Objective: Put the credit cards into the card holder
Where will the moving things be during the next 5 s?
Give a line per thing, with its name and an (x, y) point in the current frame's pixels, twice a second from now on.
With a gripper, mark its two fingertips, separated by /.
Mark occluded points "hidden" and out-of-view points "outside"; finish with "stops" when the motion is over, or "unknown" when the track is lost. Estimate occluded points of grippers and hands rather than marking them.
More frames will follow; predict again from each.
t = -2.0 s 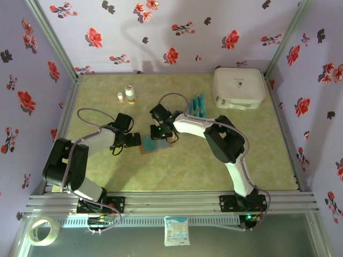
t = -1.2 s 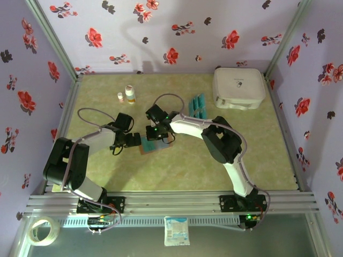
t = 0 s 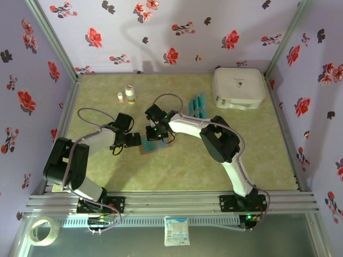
brown card holder: (155, 142) (155, 142) (155, 142) (155, 142) (155, 142) (155, 142) (158, 143) (165, 145) (174, 148) stops
robot's left gripper: (118, 145)/(136, 141) (119, 144)/(137, 141) (121, 139)/(139, 136) (124, 138)/(142, 135) (124, 138)/(142, 136) (124, 138)/(142, 136) (125, 138)/(143, 136) (130, 139)/(148, 138) (137, 143)/(155, 143) (141, 142)/(159, 142) (148, 141)/(166, 143)
robot's right gripper: (150, 139)/(150, 139) (147, 133)/(151, 132) (175, 145)/(181, 144) (188, 140)/(193, 140) (188, 129)/(193, 129) (176, 132)/(183, 132) (176, 133)/(176, 133) (185, 141)/(185, 141) (197, 147)/(197, 147) (194, 140)/(199, 140) (184, 142)/(186, 142)

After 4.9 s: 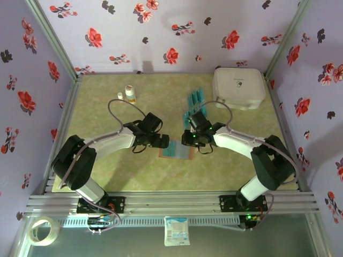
robot's left gripper: (147, 140)/(165, 142) (151, 143)/(169, 146) (157, 142)/(174, 146) (159, 144)/(176, 148) (159, 144)/(176, 149) (161, 146)/(177, 153) (161, 146)/(176, 152) (161, 146)/(176, 152) (161, 146)/(176, 152) (159, 142)/(176, 148) (145, 139)/(163, 143)
robot's right gripper: (184, 141)/(187, 142) (185, 142)/(186, 142) (185, 143)/(185, 144) (183, 144)/(183, 144) (182, 144)/(182, 144) (180, 143)/(180, 143) (178, 140)/(183, 141) (180, 141)/(186, 142) (180, 144)/(184, 145) (172, 140)/(178, 141) (161, 139)/(167, 141)

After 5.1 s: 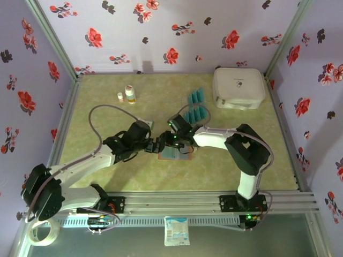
robot's left gripper: (143, 138)/(162, 141) (141, 137)/(159, 139) (144, 141)/(161, 144) (144, 143)/(161, 147) (145, 144)/(162, 148) (148, 144)/(165, 147) (148, 144)/(165, 147) (143, 133)/(162, 134) (135, 129)/(154, 129) (131, 130)/(150, 129) (131, 132)/(149, 131)
robot's right gripper: (161, 142)/(168, 143) (163, 140)/(171, 141) (190, 144)/(199, 145) (199, 148)/(201, 148) (201, 147)/(203, 147) (194, 136)/(212, 137) (202, 121)/(222, 122) (190, 117)/(202, 117) (184, 115)/(191, 115) (183, 116)/(190, 115) (184, 118)/(190, 117)

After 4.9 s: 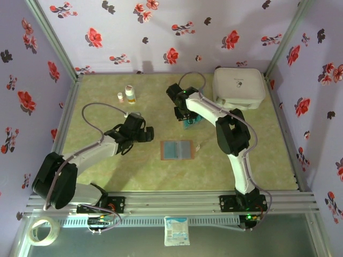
teal credit card: (186, 120) (186, 120) (186, 119) (186, 119) (186, 117) (186, 117) (185, 114) (184, 115) (184, 132) (183, 143) (182, 145)
robot's left gripper: (130, 132)/(149, 131) (132, 133)/(151, 132) (133, 133)/(151, 133) (133, 134)/(152, 134) (134, 135)/(152, 134) (135, 135)/(153, 135) (134, 136)/(153, 136) (134, 133)/(152, 133) (137, 136)/(155, 136) (145, 142)/(163, 145) (148, 144)/(165, 148)
robot's right gripper: (184, 118)/(190, 117) (183, 119)/(188, 118) (182, 120)/(187, 119) (183, 119)/(186, 118) (183, 118)/(186, 118) (184, 118)/(186, 118) (185, 117)/(185, 117) (185, 110)/(185, 110) (186, 134)/(186, 134) (186, 144)/(186, 144) (185, 144)/(185, 144)

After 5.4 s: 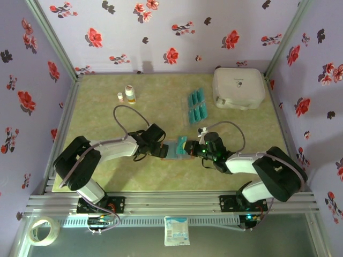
robot's right gripper: (184, 145)/(184, 145) (183, 144)/(183, 144) (183, 146)/(183, 146) (183, 146)/(183, 146) (182, 147)/(182, 147) (182, 148)/(182, 148) (182, 149)/(182, 149) (181, 149)/(181, 149) (179, 148)/(180, 149) (177, 145)/(181, 147) (181, 145)/(187, 146)

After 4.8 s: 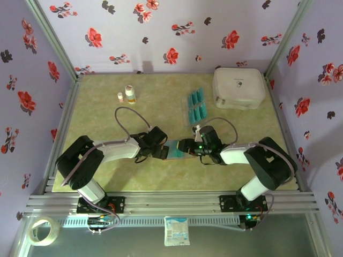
teal credit card: (178, 149) (178, 149) (178, 149) (177, 149) (176, 149) (173, 150) (170, 150) (169, 150) stops
robot's left gripper: (146, 147)/(164, 151) (146, 147)/(164, 151) (141, 144)/(159, 147) (138, 142)/(156, 144) (139, 143)/(157, 145) (139, 142)/(157, 145) (139, 142)/(157, 145) (135, 146)/(153, 148) stops
robot's right gripper: (178, 146)/(184, 147) (187, 145)/(189, 145) (187, 145)/(187, 145) (186, 145)/(186, 145) (183, 144)/(183, 144) (179, 144)/(179, 144) (175, 144)/(175, 144) (178, 148)/(178, 148) (175, 148)/(175, 148) (175, 148)/(175, 148) (172, 149)/(172, 149)

